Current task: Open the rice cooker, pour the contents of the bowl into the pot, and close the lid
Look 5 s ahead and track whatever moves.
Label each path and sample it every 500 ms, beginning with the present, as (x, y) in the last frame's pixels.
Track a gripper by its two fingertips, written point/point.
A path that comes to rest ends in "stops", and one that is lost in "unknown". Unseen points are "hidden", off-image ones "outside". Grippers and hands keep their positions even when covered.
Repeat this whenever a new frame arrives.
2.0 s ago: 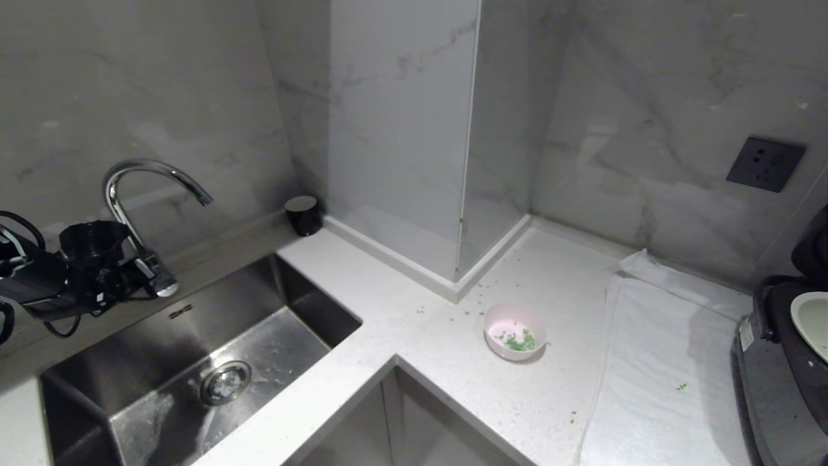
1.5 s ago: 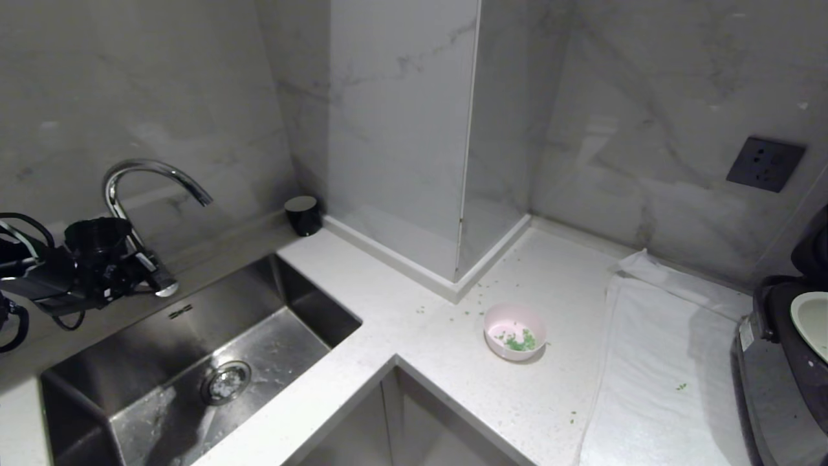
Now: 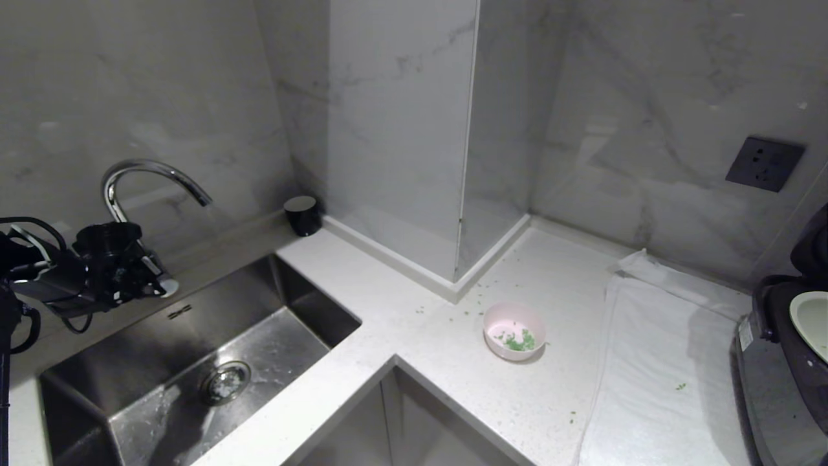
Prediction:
robot's left gripper: (127, 288)/(133, 284) (127, 288)/(133, 284) (113, 296)/(146, 276) (114, 296)/(159, 268) (158, 309)/(208, 277) (197, 320)/(251, 292) (170, 321)/(232, 306) (33, 326)/(123, 322) outside/(1, 366) outside outside

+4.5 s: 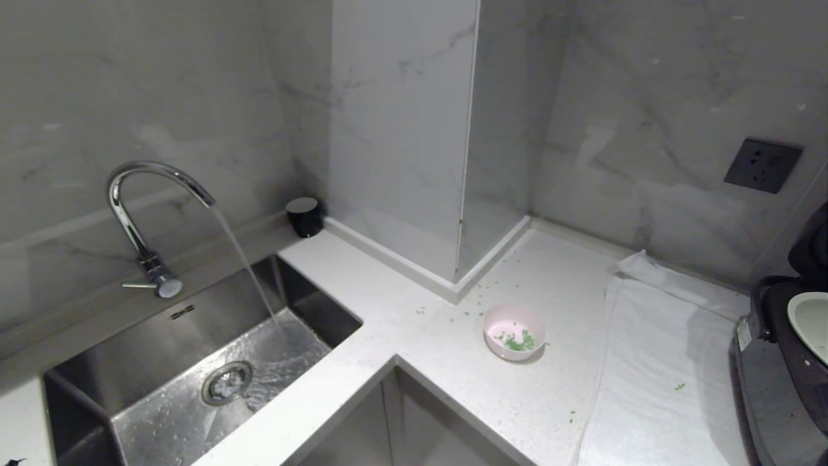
pink bowl with chopped greens: (515, 333) (515, 333) (515, 333) (515, 333) (515, 333) (515, 333) (515, 333) (514, 333) (501, 333) (487, 334) (472, 333)
robot's right gripper: outside outside outside (758, 339)/(759, 339) (633, 345)/(634, 345) (600, 346)/(602, 346) (584, 325)/(585, 325) (559, 329)/(559, 329) (541, 325)/(542, 325) (523, 325)/(523, 325) (505, 325)/(506, 325)

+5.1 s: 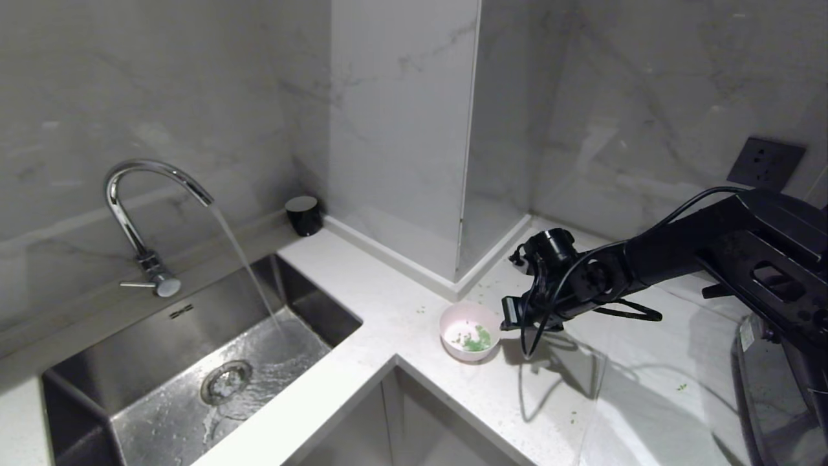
pink bowl with chopped greens: (470, 333) (454, 331) stops
robot's left gripper: outside outside outside outside outside outside outside outside (40, 442)/(43, 443) (211, 281)/(213, 282) (351, 241)/(353, 241)
robot's right gripper: (503, 325)/(504, 325) (482, 323)/(483, 323) (489, 320)/(490, 320) (550, 290)/(551, 291) (667, 249)/(669, 249) outside outside outside outside stops

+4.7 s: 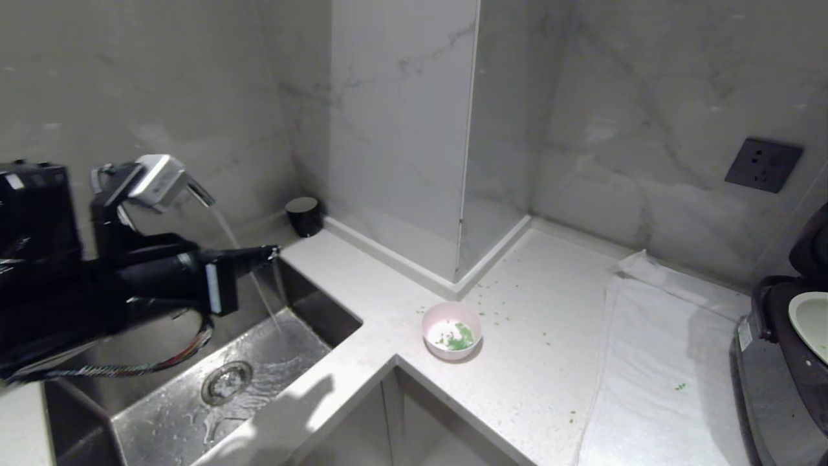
pink bowl with chopped greens: (453, 331) (453, 331) (453, 331) (453, 331) (453, 331) (453, 331) (453, 331) (452, 334) (442, 345) (419, 340) (379, 323)
robot's left gripper: (271, 254)/(273, 254) (376, 253)/(378, 253) (407, 293)/(408, 293) (409, 312)/(437, 310) (413, 323)/(453, 322) (401, 332)/(448, 335) (400, 340)/(448, 342) (412, 341)/(433, 341) (418, 339)/(420, 339) (396, 336)/(398, 336) (355, 329)/(357, 328)

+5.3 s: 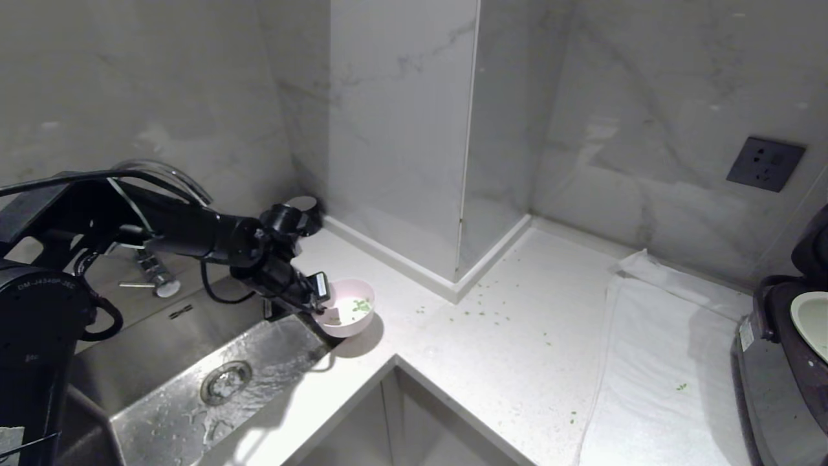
pink bowl with chopped greens: (344, 308) (285, 295) (251, 294) (245, 292) (244, 291) (242, 286) stops
robot's left gripper: (320, 315)/(321, 314) (255, 307)/(257, 306) (230, 308)/(231, 307) (224, 306)/(225, 305) (223, 305)/(224, 304) (223, 302)/(224, 300) stops

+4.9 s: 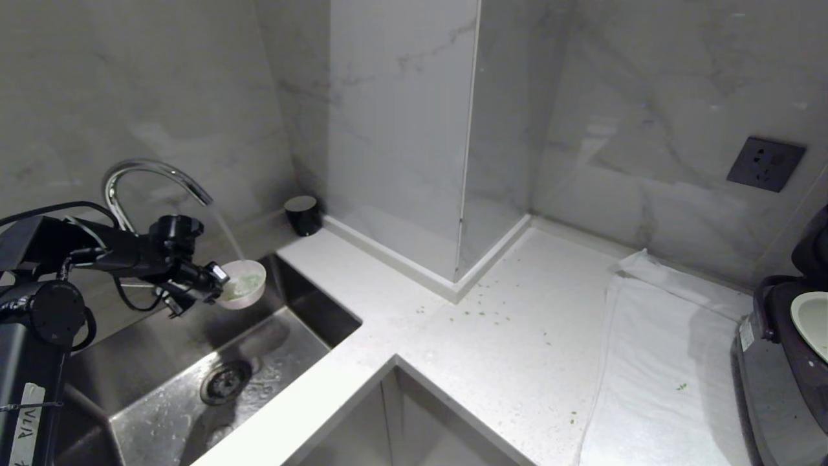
pink bowl with chopped greens: (239, 285) (239, 286) (239, 286) (241, 288) (248, 293) (265, 296) (293, 298) (333, 302) (369, 307) (392, 318) (408, 337)
robot's left gripper: (217, 299)/(218, 297) (218, 299)/(219, 298) (218, 300)/(219, 299) (218, 300)/(219, 299) (230, 307)/(231, 306) (244, 310)/(246, 309) (271, 309)/(272, 308) (307, 309)/(309, 308) (347, 313)/(349, 313) (369, 323)/(370, 322) (383, 346)/(385, 345)

